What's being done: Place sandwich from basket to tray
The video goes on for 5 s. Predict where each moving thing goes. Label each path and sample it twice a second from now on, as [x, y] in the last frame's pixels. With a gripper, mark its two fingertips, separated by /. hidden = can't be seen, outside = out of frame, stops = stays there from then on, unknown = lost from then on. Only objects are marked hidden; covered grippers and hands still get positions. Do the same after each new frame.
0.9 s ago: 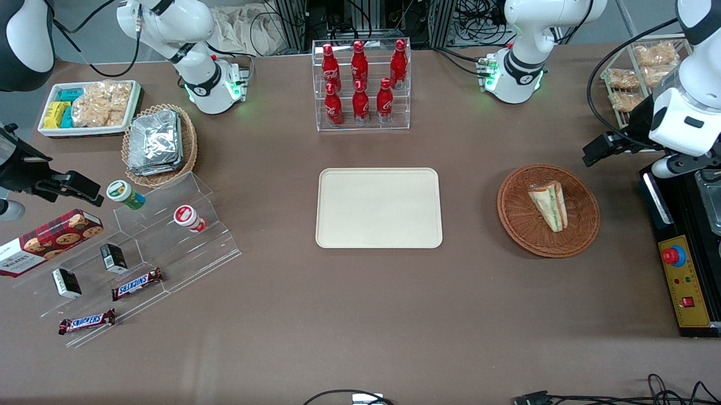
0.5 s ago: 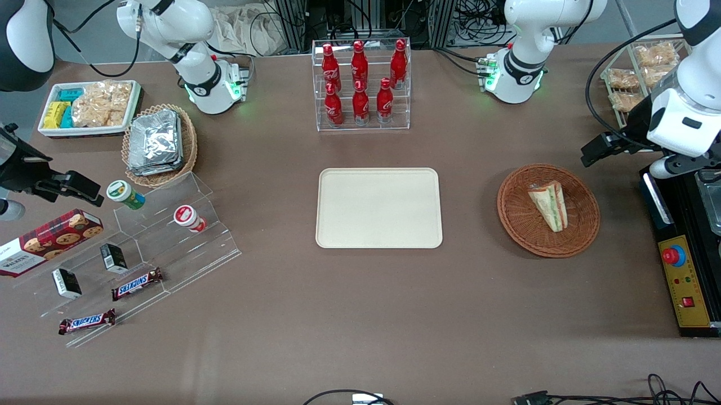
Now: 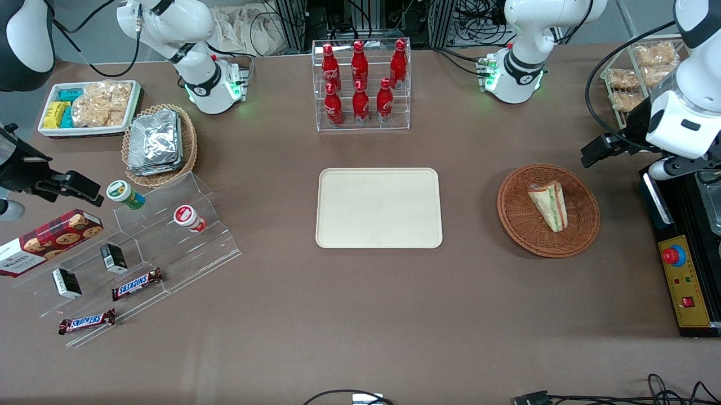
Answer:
wrapped triangular sandwich: [550, 205] [550, 205] [550, 205] [550, 205] [550, 205] [550, 205] [564, 191] [602, 162] [599, 147] hidden hidden
gripper: [586, 164]/[627, 151] [565, 186]/[602, 174] [557, 192]/[586, 179] [545, 204]/[570, 191] [541, 208]/[565, 196] [545, 207]/[557, 201] [558, 195]/[564, 192] [611, 153]/[617, 151] [613, 143]/[620, 141] [509, 145]/[517, 144] [428, 150]/[437, 149]

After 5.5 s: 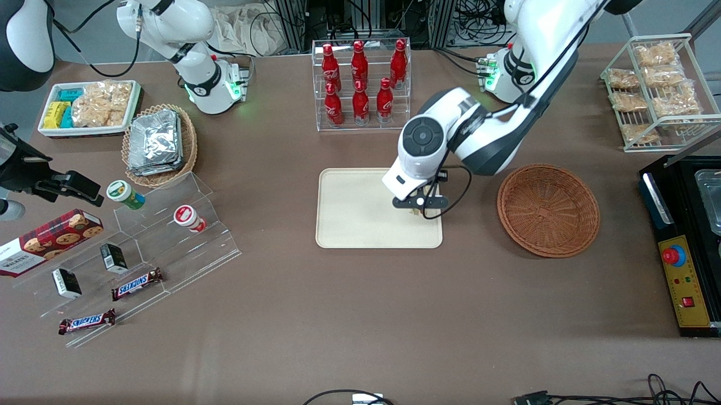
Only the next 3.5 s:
gripper: [415, 184]/[423, 184] [418, 204]/[425, 204] [416, 208]/[423, 208] [407, 209]/[430, 206] [404, 210]/[433, 205] [409, 202]/[441, 195] [472, 174]/[511, 166] [574, 153]/[615, 144]

